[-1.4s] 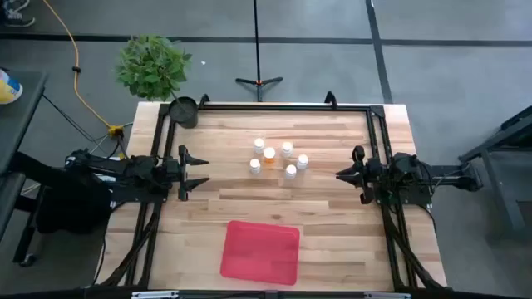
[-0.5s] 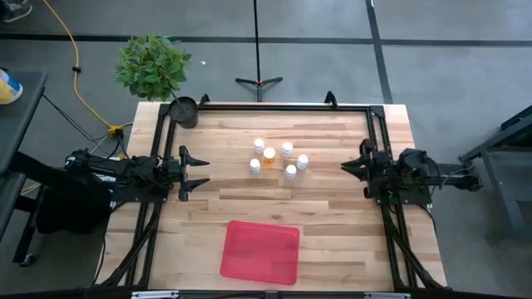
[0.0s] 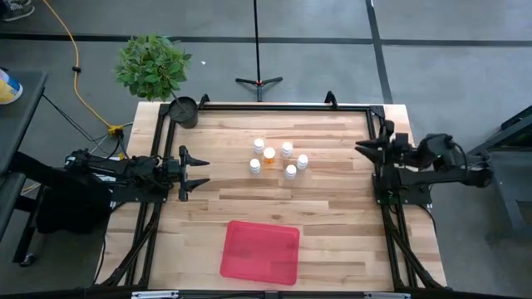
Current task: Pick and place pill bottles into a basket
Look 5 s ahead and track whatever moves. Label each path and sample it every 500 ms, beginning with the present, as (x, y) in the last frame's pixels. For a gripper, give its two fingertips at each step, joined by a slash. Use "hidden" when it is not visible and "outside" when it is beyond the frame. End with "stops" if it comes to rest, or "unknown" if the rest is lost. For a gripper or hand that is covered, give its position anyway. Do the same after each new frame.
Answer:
robot's right gripper: (353, 148)/(354, 144) (340, 144)/(343, 131) (317, 148)/(323, 128) (304, 157)/(309, 139) (301, 156)/(306, 139) (302, 149)/(308, 136) (307, 153)/(314, 139) (302, 160)/(307, 146) (299, 161)/(305, 147) (300, 164)/(305, 151) (300, 163)/(303, 155)

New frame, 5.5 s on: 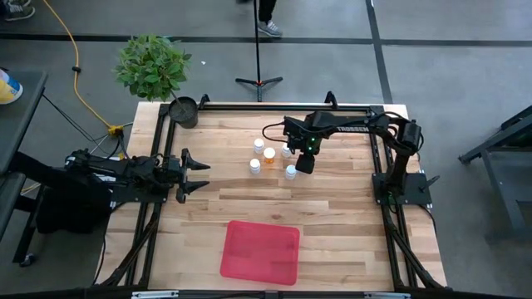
robot's left gripper: (210, 167)/(209, 183) (210, 167)/(209, 183) (210, 167)/(209, 183) (210, 169)/(209, 184) (211, 171)/(208, 186) (211, 176)/(207, 191) stops
robot's right gripper: (304, 163)/(306, 157) (304, 155)/(306, 148) (301, 157)/(303, 150) (292, 192)/(293, 183) (281, 233)/(281, 224) (282, 251)/(282, 242) (285, 247)/(286, 239) (286, 249)/(288, 240) (286, 253)/(289, 237) (281, 239)/(283, 223) (276, 195)/(279, 180)

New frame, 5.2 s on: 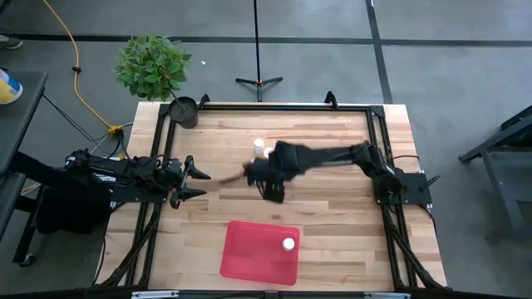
robot's right gripper: (276, 180)/(280, 164) (278, 162)/(284, 144) (279, 154)/(286, 138) (279, 153)/(286, 137) (300, 167)/(306, 151) (292, 174)/(297, 159) (287, 175)/(291, 160) (287, 173)/(290, 163) (287, 173)/(289, 167) (280, 176)/(282, 168) (270, 217)/(271, 208)

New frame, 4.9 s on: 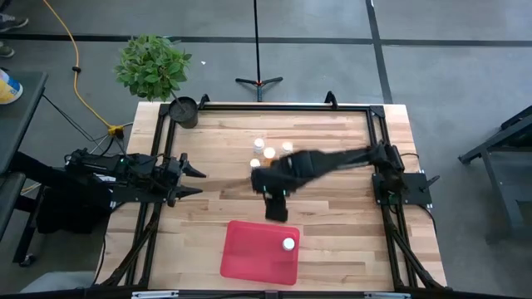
robot's right gripper: (269, 205)/(270, 197) (273, 250)/(273, 240) (275, 269)/(275, 259) (279, 270)/(280, 261) (280, 275)/(281, 258) (279, 271)/(279, 254) (266, 271)/(265, 253) (259, 227)/(258, 208) (268, 191)/(269, 171) (275, 166)/(277, 147) (280, 145)/(286, 129)

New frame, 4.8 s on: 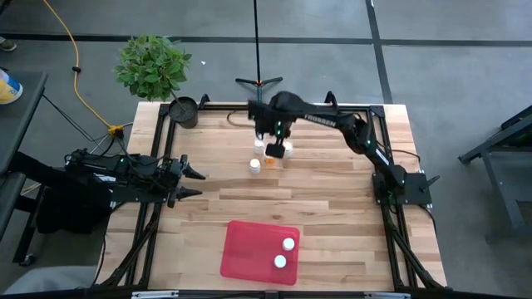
white pill bottle: (287, 149) (287, 149) (287, 149) (287, 149) (287, 149) (287, 149) (287, 149) hidden (281, 185) (276, 220) (268, 253)
robot's right gripper: (279, 151)/(283, 134) (283, 146)/(289, 131) (286, 150)/(292, 136) (286, 154)/(292, 140) (286, 153)/(290, 141) (287, 152)/(289, 146) (288, 150)/(290, 144) (288, 153)/(290, 146) (288, 188)/(288, 179) (284, 224)/(284, 214) (277, 256)/(276, 245)

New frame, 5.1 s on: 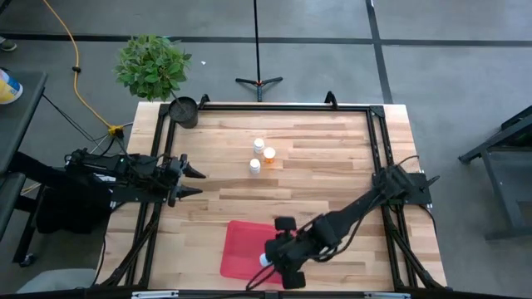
white pill bottle: (267, 259) (265, 268) (259, 256) hidden hidden hidden hidden hidden hidden (273, 240) hidden
robot's right gripper: (276, 263)/(275, 252) (273, 272)/(272, 262) (267, 262)/(265, 252) (268, 240)/(268, 232) (274, 240)/(274, 231) (272, 243)/(272, 234) (273, 245)/(273, 237) (276, 243)/(275, 235) (274, 245)/(273, 231) (270, 246)/(269, 229) (266, 230)/(264, 212)

